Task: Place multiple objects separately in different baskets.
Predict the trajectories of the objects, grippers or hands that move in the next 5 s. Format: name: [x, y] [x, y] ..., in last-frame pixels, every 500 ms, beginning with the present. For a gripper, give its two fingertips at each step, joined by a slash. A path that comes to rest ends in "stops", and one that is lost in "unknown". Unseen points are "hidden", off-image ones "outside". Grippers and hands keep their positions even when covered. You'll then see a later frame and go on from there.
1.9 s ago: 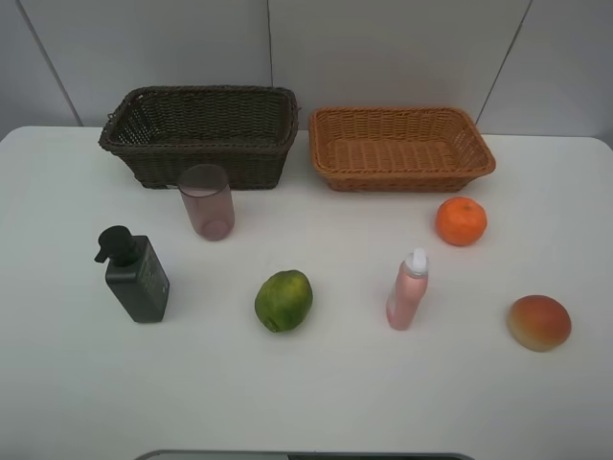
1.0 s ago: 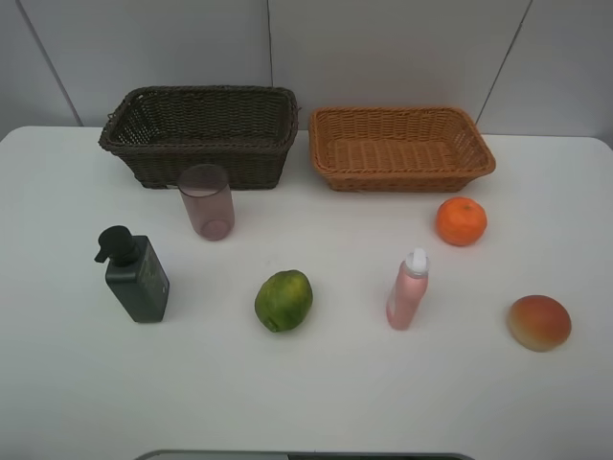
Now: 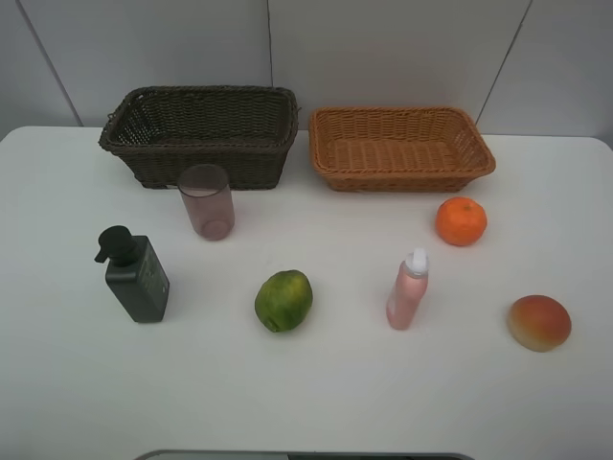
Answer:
orange: [462, 221] [462, 221] [462, 221] [462, 221] [462, 221] [462, 221] [462, 221] [462, 221] [466, 218] [467, 202] [461, 154]
black robot gripper: outside outside outside outside [446, 205]/[504, 207] [438, 217]/[495, 216] [427, 232]/[486, 228] [432, 233]/[484, 228] [435, 229]/[489, 224] [436, 213]/[492, 207] [429, 166]/[488, 158]

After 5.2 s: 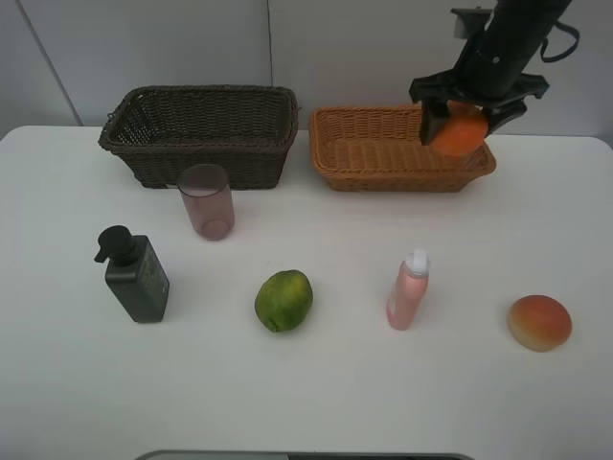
orange: [458, 130] [436, 134] [415, 145] [401, 146] [395, 135] [392, 129] stops
black robot gripper: [425, 144]/[487, 134] [407, 144]/[462, 136] [390, 149]/[440, 143] [387, 149]/[439, 143] [402, 140]/[463, 134] [431, 156]/[502, 146] [474, 211]/[552, 193] [484, 269]/[560, 245] [484, 291]/[546, 276] [503, 315]/[549, 315] [516, 328]/[561, 330]

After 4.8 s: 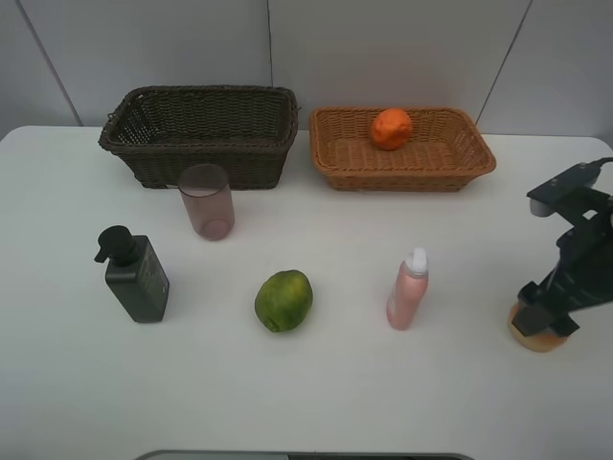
red-yellow peach: [539, 323] [539, 323] [541, 323] [540, 324] [534, 328] [532, 330] [529, 319] [510, 261] [474, 186] [448, 149] [426, 120]
black robot gripper: [522, 333]/[567, 334] [508, 321]/[552, 324] [497, 339]/[542, 335] [491, 346]/[539, 339] [498, 344]/[541, 337] [501, 342]/[542, 335] [498, 331]/[540, 324] [478, 272]/[527, 261] [443, 193]/[500, 179] [420, 154]/[469, 141] [401, 124]/[444, 113]

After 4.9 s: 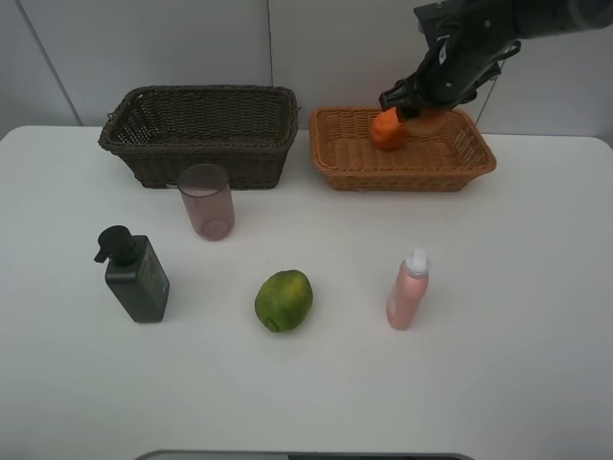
red-yellow peach: [425, 117] [427, 138] [421, 147] [420, 151] stops
black robot gripper: [400, 121]/[443, 109] [405, 140]/[445, 133] [395, 148]/[450, 139] [402, 164]/[468, 161] [402, 180]/[478, 181] [381, 230]/[464, 229] [373, 267]/[456, 268] [366, 278]/[446, 282] [368, 285]/[446, 286] [395, 290]/[440, 282] [398, 290]/[440, 282]

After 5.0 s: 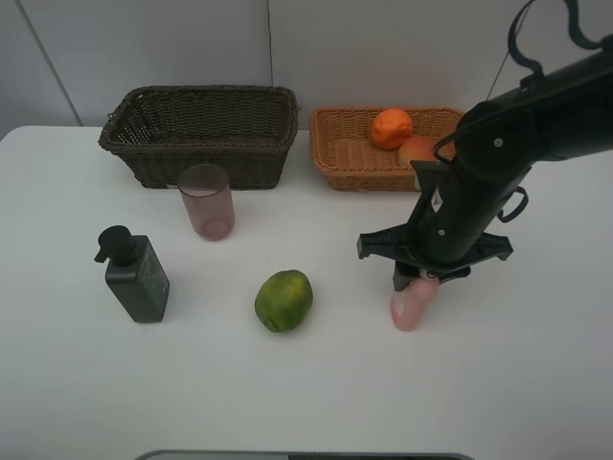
pink bottle with white cap: [416, 292] [409, 252] [348, 174] [275, 86] [254, 91] [246, 120] [239, 145] stops
black robot gripper: [398, 290]/[440, 282] [389, 252]/[432, 238] [329, 172]/[372, 159] [257, 81]/[297, 71] [235, 78]/[276, 70] [226, 97]/[268, 90] [216, 112]/[261, 106] [228, 102]/[292, 98] [264, 138]/[339, 141] [276, 233]/[361, 219] [261, 245]/[350, 251]

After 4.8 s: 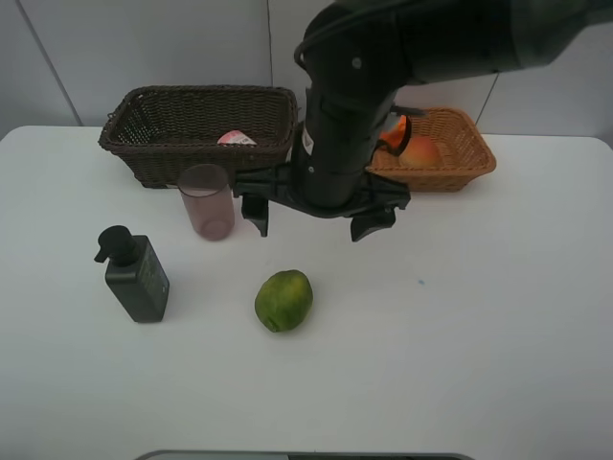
green fruit: [284, 301] [284, 301] [284, 301] [284, 301] [284, 301] [283, 302] [281, 305] [280, 301] [285, 239] [317, 190] [354, 145]
black robot gripper: [263, 236]/[354, 241] [255, 263]/[340, 273] [251, 286]/[332, 297] [245, 294]/[325, 307] [244, 299]/[321, 312] [248, 305]/[318, 318] [251, 307]/[309, 320] [249, 304]/[309, 317] [255, 246]/[316, 251] [288, 196]/[347, 197] [327, 150]/[381, 150]

